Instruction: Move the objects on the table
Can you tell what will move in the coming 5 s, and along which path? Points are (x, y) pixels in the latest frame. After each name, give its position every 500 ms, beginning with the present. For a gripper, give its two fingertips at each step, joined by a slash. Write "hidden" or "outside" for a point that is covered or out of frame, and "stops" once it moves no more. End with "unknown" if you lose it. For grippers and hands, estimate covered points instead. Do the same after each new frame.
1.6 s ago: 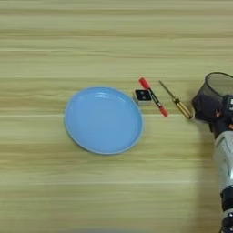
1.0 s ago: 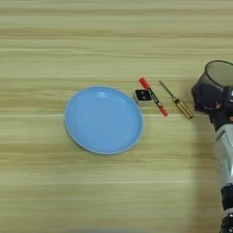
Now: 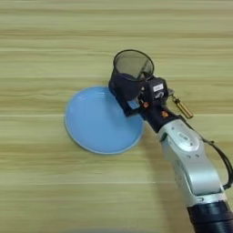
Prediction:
black mesh pen holder: (131, 74) (125, 85) (118, 96) (111, 107) (111, 107) (111, 107) (111, 107) (111, 108) (113, 105) (117, 94) (121, 86)
blue plate: (104, 120) (104, 120) (104, 120) (104, 120) (104, 120) (104, 120) (104, 120) (104, 121) (106, 118) (111, 107) (114, 98)
small black-topped cube: hidden hidden hidden (143, 98) (143, 98) (143, 98) (143, 98) (143, 98) (144, 97) (149, 95) (153, 93)
red and black marker: hidden hidden hidden (154, 97) (154, 97) (154, 97) (154, 97) (154, 97) (155, 97) (160, 95) (165, 94)
robot gripper: (110, 83)/(140, 71) (104, 94)/(133, 82) (98, 105)/(127, 92) (92, 116)/(120, 103) (94, 130)/(121, 112) (96, 143)/(122, 122) (97, 155)/(123, 130) (97, 155)/(122, 129) (97, 150)/(123, 124) (104, 135)/(130, 112) (112, 122)/(141, 101)

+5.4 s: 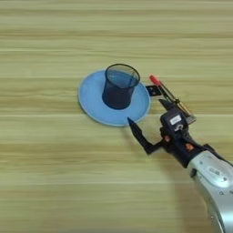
yellow-handled screwdriver: (177, 101) (177, 101) (177, 101) (177, 101) (177, 101) (178, 100) (179, 100) (186, 99) (196, 98) (202, 99) (206, 100)
robot gripper: (127, 117)/(159, 100) (169, 103)/(208, 98) (171, 111)/(210, 109) (176, 114)/(215, 115) (181, 112)/(213, 114) (183, 110)/(207, 110) (185, 108)/(200, 107) (192, 107)/(201, 106) (199, 107)/(205, 106) (201, 107)/(214, 106) (202, 106)/(225, 106)

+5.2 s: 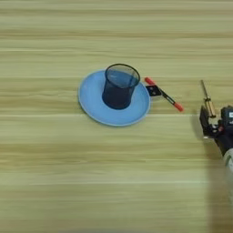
red and black marker: (164, 94) (163, 94) (164, 94) (164, 94) (164, 94) (164, 94) (164, 94) (163, 94) (168, 95) (182, 97) (191, 99)
robot gripper: (202, 106)/(229, 106) (190, 98)/(229, 95) (161, 98)/(195, 91) (158, 99)/(192, 94) (155, 100)/(190, 97) (156, 100)/(186, 97) (159, 98)/(181, 97) (164, 98)/(176, 97) (170, 101)/(176, 100) (183, 105)/(188, 103) (186, 104)/(197, 103)

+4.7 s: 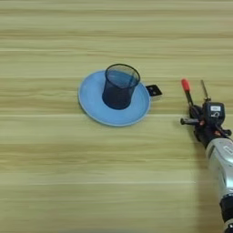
black mesh pen holder: (121, 86) (121, 86) (121, 86) (121, 86) (121, 86) (121, 86) (121, 86) (118, 85) (111, 84) (103, 83) (98, 82)
blue plate: (114, 98) (114, 98) (114, 98) (114, 98) (114, 98) (114, 98) (114, 98) (112, 97) (105, 96) (97, 94) (93, 94)
robot gripper: (191, 106)/(196, 105) (184, 103)/(198, 101) (176, 99)/(200, 97) (165, 97)/(197, 93) (156, 99)/(191, 91) (156, 100)/(189, 92) (152, 99)/(186, 92) (148, 98)/(181, 90) (140, 95)/(172, 86) (132, 94)/(164, 83) (129, 95)/(160, 84)

